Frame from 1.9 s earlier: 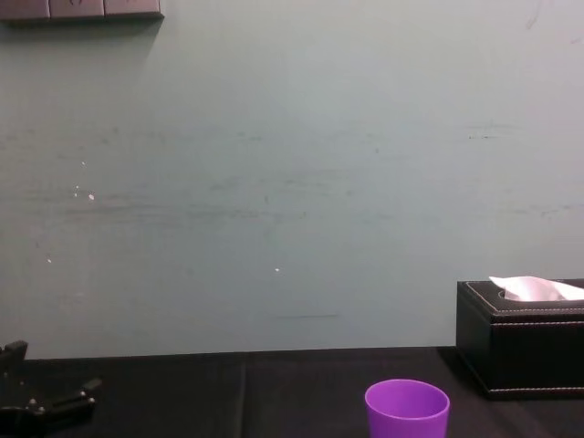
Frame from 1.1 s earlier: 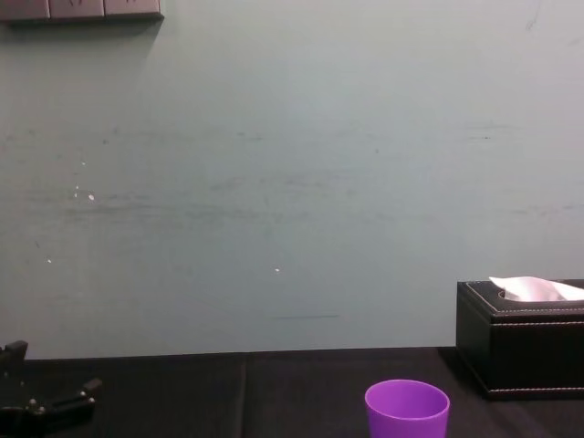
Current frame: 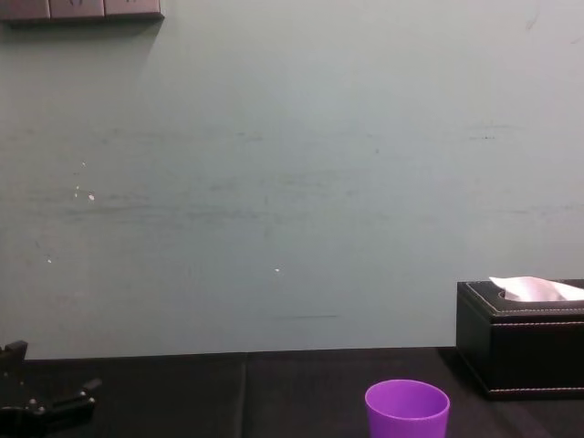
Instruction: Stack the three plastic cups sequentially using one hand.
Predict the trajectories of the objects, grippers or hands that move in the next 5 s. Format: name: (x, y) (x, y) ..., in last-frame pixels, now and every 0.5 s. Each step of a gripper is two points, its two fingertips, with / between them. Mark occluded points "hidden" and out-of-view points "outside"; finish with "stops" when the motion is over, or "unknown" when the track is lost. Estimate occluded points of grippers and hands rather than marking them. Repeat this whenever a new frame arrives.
blue plastic cup: hidden (544, 425) (540, 376) (500, 312) (452, 310) (422, 322) (412, 344) (411, 363) (412, 369) (412, 388) (407, 419)
right gripper: outside outside (516, 378)/(550, 347) (470, 308)/(506, 285) (423, 307)/(459, 283) (393, 320)/(429, 295) (384, 341)/(420, 315) (383, 360)/(420, 332) (384, 366)/(420, 337) (382, 370)/(420, 332) (380, 370)/(423, 330)

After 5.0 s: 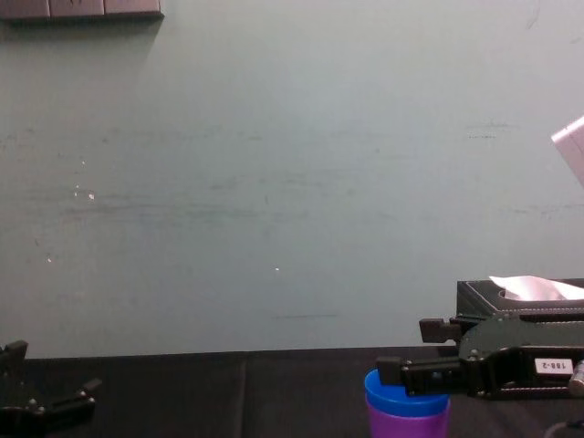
right gripper: (380, 370)/(423, 330) (392, 365)/(434, 323) (451, 390)/(484, 340) (493, 435)/(518, 397) (502, 436)/(527, 436) outside outside outside outside outside outside

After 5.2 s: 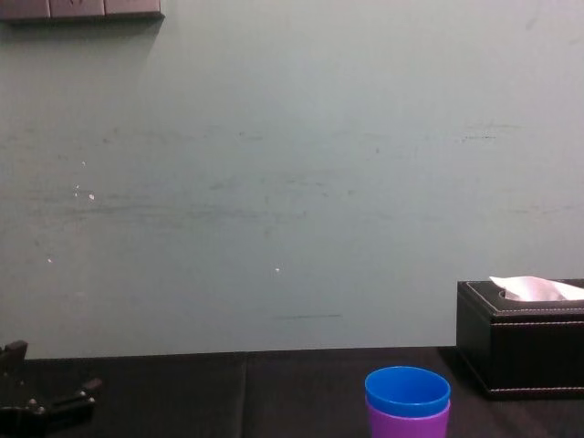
yellow plastic cup: hidden (437, 394) (432, 356) (428, 319) (414, 325) (408, 342) (406, 352) (407, 371) (408, 408) stops
right gripper: outside (422, 412)/(449, 376) (416, 366)/(445, 335) (410, 320)/(441, 294) (396, 324)/(427, 299) (389, 342)/(420, 316) (387, 352)/(419, 325) (386, 353)/(421, 322) (394, 354)/(436, 314) (441, 345)/(484, 305) (487, 336)/(533, 296)

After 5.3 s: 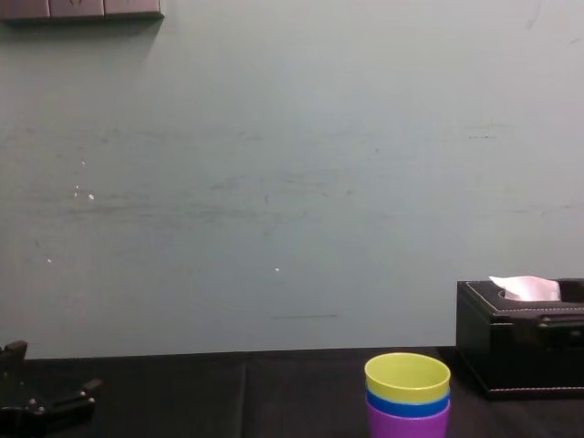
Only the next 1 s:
right gripper: (515, 330)/(562, 291) (542, 358)/(576, 317) (558, 374)/(582, 333)

